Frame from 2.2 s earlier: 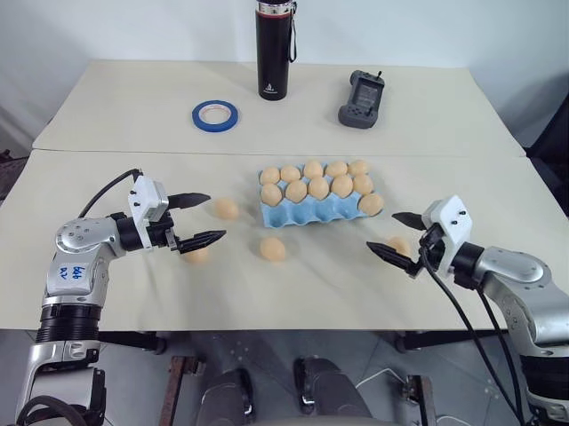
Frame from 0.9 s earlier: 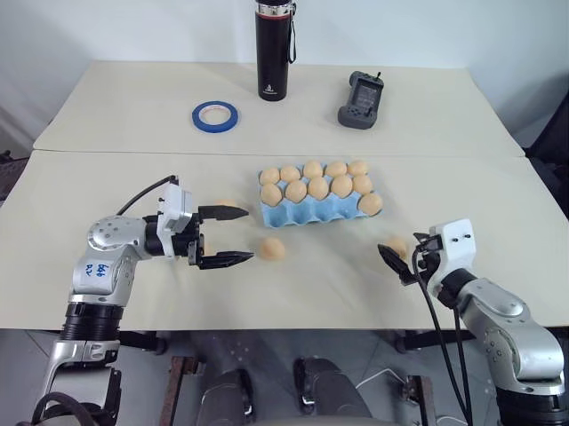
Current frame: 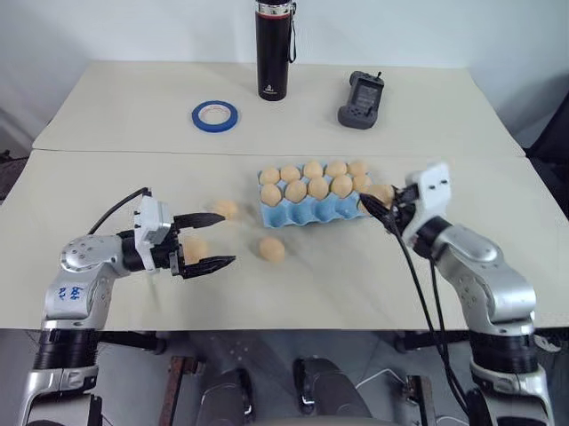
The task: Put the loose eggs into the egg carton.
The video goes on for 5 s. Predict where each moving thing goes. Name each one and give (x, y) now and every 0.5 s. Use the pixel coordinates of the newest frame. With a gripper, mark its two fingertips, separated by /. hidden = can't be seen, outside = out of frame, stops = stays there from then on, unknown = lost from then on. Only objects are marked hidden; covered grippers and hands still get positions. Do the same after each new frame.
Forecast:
brown egg: (380, 196) (355, 196) (350, 203) (347, 208) (347, 209) (346, 209) (346, 209) (346, 209) hidden hidden (347, 209)
brown egg: (272, 249) (274, 250) (273, 250) (273, 250) (273, 250) (272, 251) (271, 252) (276, 243) (291, 217) (316, 209) (325, 210)
left gripper: (226, 218)/(236, 257) (225, 222)/(238, 263) (224, 221)/(239, 261) (217, 220)/(235, 258) (189, 222)/(208, 258) (178, 228)/(196, 265) (179, 229)/(197, 266) (181, 227)/(199, 265) (180, 226)/(199, 264) (188, 222)/(205, 260) (186, 216)/(206, 253)
right gripper: (389, 186)/(359, 194) (365, 186)/(337, 199) (360, 187)/(334, 208) (361, 196)/(337, 226) (357, 217)/(337, 250) (316, 230)/(297, 261) (286, 236)/(266, 266) (282, 228)/(263, 255) (298, 207)/(281, 223) (321, 190)/(301, 212) (333, 186)/(312, 216)

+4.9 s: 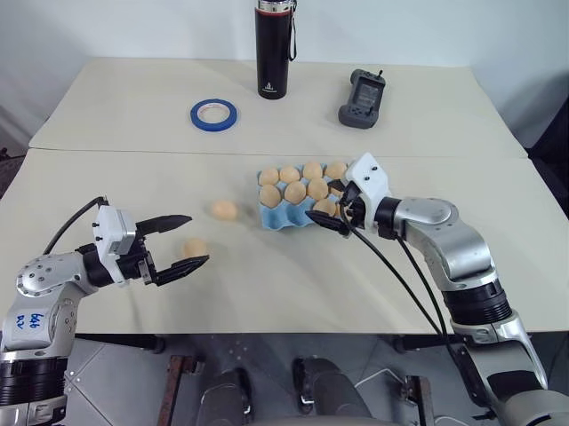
brown egg: (196, 252) (196, 252) (197, 249) (197, 249) (197, 249) (203, 231) (212, 185) (293, 195) (310, 198) (310, 214) (306, 213)
brown egg: (225, 210) (225, 210) (227, 209) (227, 209) (227, 209) (228, 209) (233, 209) hidden (237, 209) stops
left gripper: (192, 218)/(210, 256) (160, 214)/(188, 245) (120, 243)/(161, 264) (146, 238)/(185, 256) (186, 240)/(219, 255) (194, 220)/(220, 229) (206, 173)/(230, 189) (292, 184)/(308, 207) (309, 182)/(324, 205) (300, 176)/(314, 206) (223, 180)/(246, 205)
right gripper: (327, 184)/(305, 212) (353, 199)/(339, 233) (363, 226)/(357, 264) (356, 223)/(351, 260) (351, 225)/(346, 262) (352, 223)/(346, 260) (354, 223)/(348, 260) (364, 226)/(353, 264) (372, 227)/(356, 262) (373, 221)/(356, 257) (371, 215)/(356, 252)

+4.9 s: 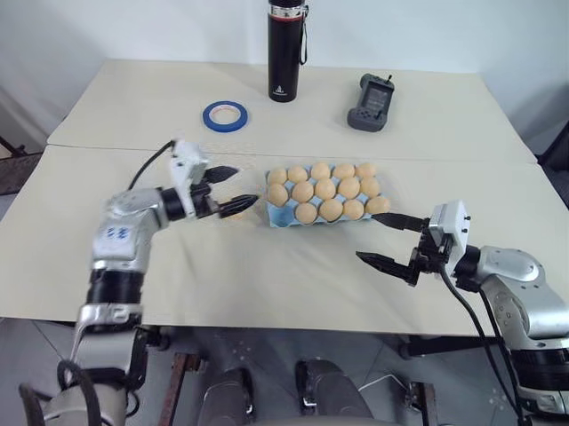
brown egg: (233, 209) (233, 208) (233, 207) (235, 206) (249, 202) (262, 201) (255, 211) (249, 221) (250, 228) (259, 223) (252, 223)
left gripper: (239, 170)/(260, 197) (179, 204)/(207, 225) (197, 184)/(225, 204) (235, 185)/(256, 204) (258, 186)/(273, 205) (278, 189)/(289, 208) (269, 184)/(283, 205) (259, 179)/(277, 202) (245, 175)/(267, 200) (232, 186)/(254, 213) (244, 198)/(264, 224)
right gripper: (371, 216)/(356, 253) (369, 212)/(356, 249) (367, 211)/(353, 248) (366, 215)/(350, 251) (366, 215)/(351, 252) (367, 216)/(351, 252) (364, 218)/(348, 254) (360, 220)/(344, 257) stops

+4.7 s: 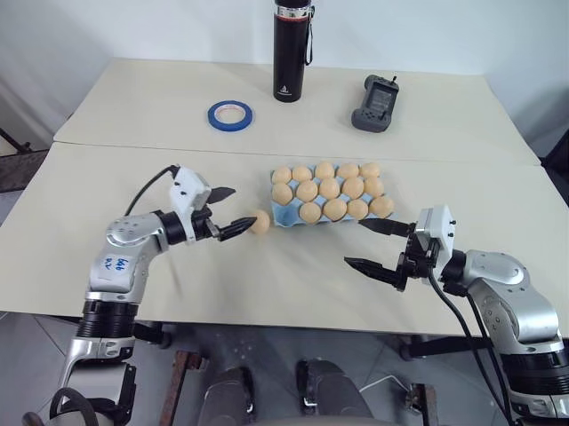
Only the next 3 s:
brown egg: (258, 222) (248, 224) (247, 224) (252, 197) (260, 186) (269, 197) (277, 208)
left gripper: (236, 191)/(258, 217) (249, 202)/(268, 228) (256, 210)/(270, 229) (262, 185)/(273, 204) (263, 165)/(276, 187) (259, 160)/(274, 186) (255, 155)/(273, 186)
right gripper: (358, 222)/(344, 258) (359, 223)/(345, 260) (360, 223)/(346, 259) (363, 221)/(347, 257) (365, 218)/(349, 255) (367, 217)/(351, 254) (369, 216)/(353, 252)

